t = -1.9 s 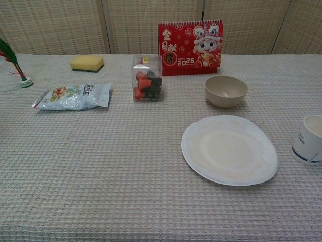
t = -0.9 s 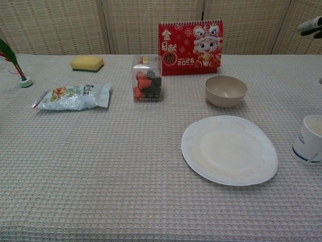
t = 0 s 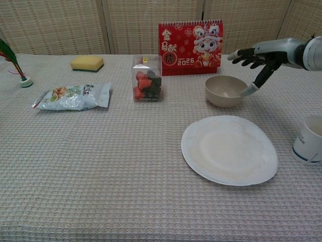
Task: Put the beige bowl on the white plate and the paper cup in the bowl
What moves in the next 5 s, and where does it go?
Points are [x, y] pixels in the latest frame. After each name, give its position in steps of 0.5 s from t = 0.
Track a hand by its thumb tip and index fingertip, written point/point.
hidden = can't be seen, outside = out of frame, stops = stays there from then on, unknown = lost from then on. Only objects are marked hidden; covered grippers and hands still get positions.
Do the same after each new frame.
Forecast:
beige bowl: [226, 91] [226, 91] [226, 92] [221, 88] [214, 88] [232, 107] [239, 128] [245, 140] [249, 140] stops
five-fingered robot hand: [241, 95]/[228, 58] [229, 98]/[220, 65] [223, 99]/[216, 67] [215, 94]/[208, 63] [209, 95]/[196, 58] [233, 122]/[206, 75] [243, 145]/[212, 97] [252, 160]/[215, 111] [261, 155]/[219, 104] [301, 110]/[251, 58] [321, 134]/[303, 76]

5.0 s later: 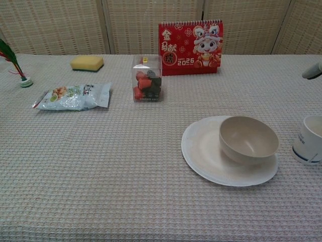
white paper cup: [311, 140] [311, 140] [311, 140] [310, 137] [303, 111] [282, 114] [261, 130] [251, 133] stops
five-fingered robot hand: [321, 134]/[303, 76] [321, 151]/[306, 101] [321, 148]/[301, 115] [321, 143]/[299, 120] [321, 117]/[293, 97] [302, 121]/[269, 99] [276, 139]/[248, 115] [264, 142]/[235, 117] [279, 122]/[240, 78] outside outside

